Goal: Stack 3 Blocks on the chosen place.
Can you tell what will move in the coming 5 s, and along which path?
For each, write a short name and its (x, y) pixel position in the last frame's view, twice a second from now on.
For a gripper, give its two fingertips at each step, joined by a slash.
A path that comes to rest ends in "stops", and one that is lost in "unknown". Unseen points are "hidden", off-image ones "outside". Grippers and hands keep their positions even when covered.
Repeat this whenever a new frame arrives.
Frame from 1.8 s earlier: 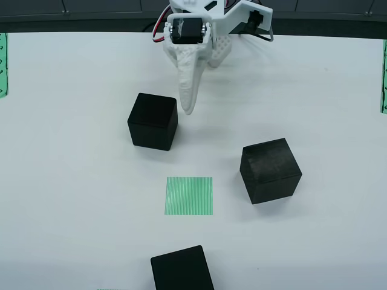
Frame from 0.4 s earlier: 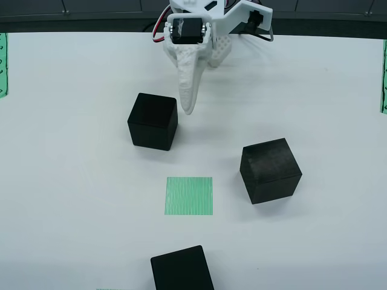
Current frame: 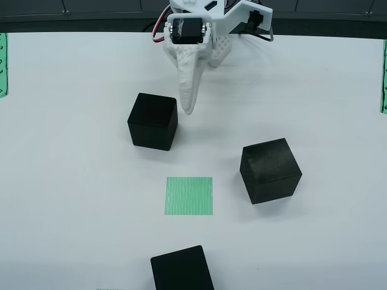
gripper: (187, 117)/(187, 117) (187, 117)/(187, 117) (190, 117)/(190, 117) (172, 108)/(172, 108) (128, 137)/(127, 137) (144, 196)/(135, 222) (177, 224)/(184, 274) (180, 243)/outside (185, 254)/outside (190, 258)/outside (188, 255)/outside

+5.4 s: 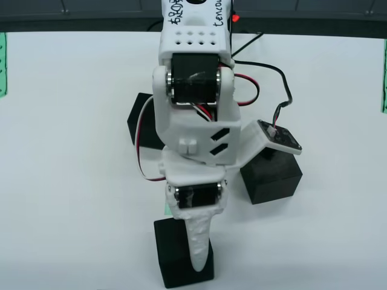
black cube: (184, 251) (191, 197) (194, 179) (195, 184) (194, 186) (190, 186) stops
dark grey cube: (270, 171) (270, 171) (270, 171) (270, 171) (270, 171) (270, 171) (270, 170) (270, 168) (271, 166) (259, 157) (234, 148)
gripper: (193, 226)/(200, 261) (200, 167)/(199, 198) (207, 156)/(204, 186) (208, 164)/(208, 196) (200, 163)/(201, 195) (199, 163)/(201, 198) (219, 148)/(231, 188) (245, 139)/(266, 176) (252, 148)/(273, 186) (252, 145)/(271, 174) (215, 129)/(229, 155)

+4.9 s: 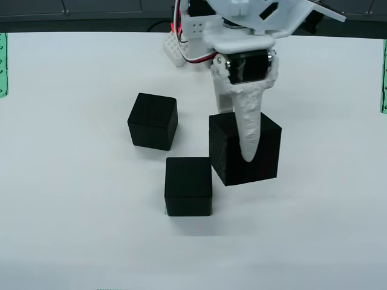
dark grey cube: (244, 147) (192, 148) (191, 154) (191, 155) (191, 156) (190, 157) (189, 157) (189, 157) (189, 157) (190, 158) (190, 161)
black cube: (153, 121) (153, 121) (153, 121) (153, 121) (153, 121) (153, 121) (153, 121) (153, 121) (153, 122) (163, 122) (186, 116)
gripper: (229, 129)/(246, 155) (181, 129)/(189, 156) (181, 135)/(188, 165) (180, 140)/(187, 174) (172, 142)/(179, 181) (161, 121)/(175, 154) (117, 85)/(152, 106) (130, 99)/(174, 107) (133, 114)/(175, 121) (153, 105)/(184, 110) (169, 109)/(204, 117)

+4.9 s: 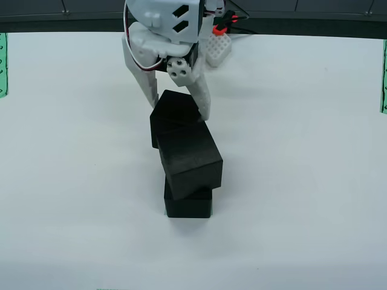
black cube: (177, 122) (225, 94) (267, 63) (236, 81) (205, 100) (191, 119) (200, 137) (210, 145) (213, 147) (214, 147) (212, 150)
gripper: (162, 112)/(196, 119) (206, 84)/(245, 87) (246, 56)/(290, 51) (178, 95)/(222, 94) (173, 97)/(218, 95) (162, 111)/(206, 110) (152, 112)/(213, 112) (145, 112)/(206, 112) (146, 113)/(206, 115) (155, 114)/(216, 115) (163, 132)/(196, 132)

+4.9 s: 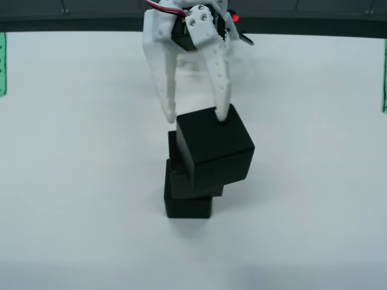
black cube: (214, 147) (202, 164) (141, 264) (103, 274) (97, 270) (97, 270) (97, 270) (97, 270) (96, 270) (86, 272) (75, 270)
gripper: (171, 129)/(206, 128) (126, 113)/(156, 116) (107, 97)/(130, 100) (108, 99)/(131, 101) (106, 74)/(121, 70) (72, 98)/(85, 105) (33, 170)/(74, 200) (58, 232)/(121, 259) (49, 253)/(111, 281) (50, 262)/(107, 288) (49, 266)/(85, 283)

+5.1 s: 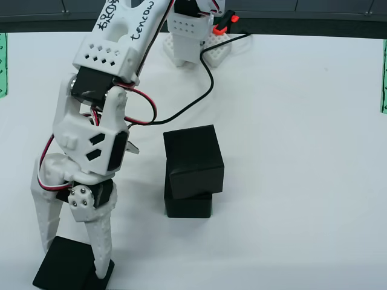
black cube: (73, 269) (67, 215) (154, 125) (177, 112) (178, 121) (180, 128) (183, 126) stops
gripper: (50, 264)/(85, 281) (43, 207)/(81, 225) (106, 100)/(165, 106) (169, 93)/(219, 94) (149, 110)/(196, 115) (148, 115)/(203, 121) (147, 113)/(207, 120) (169, 26)/(223, 26) outside (188, 99)/(188, 99) (190, 120)/(190, 120)

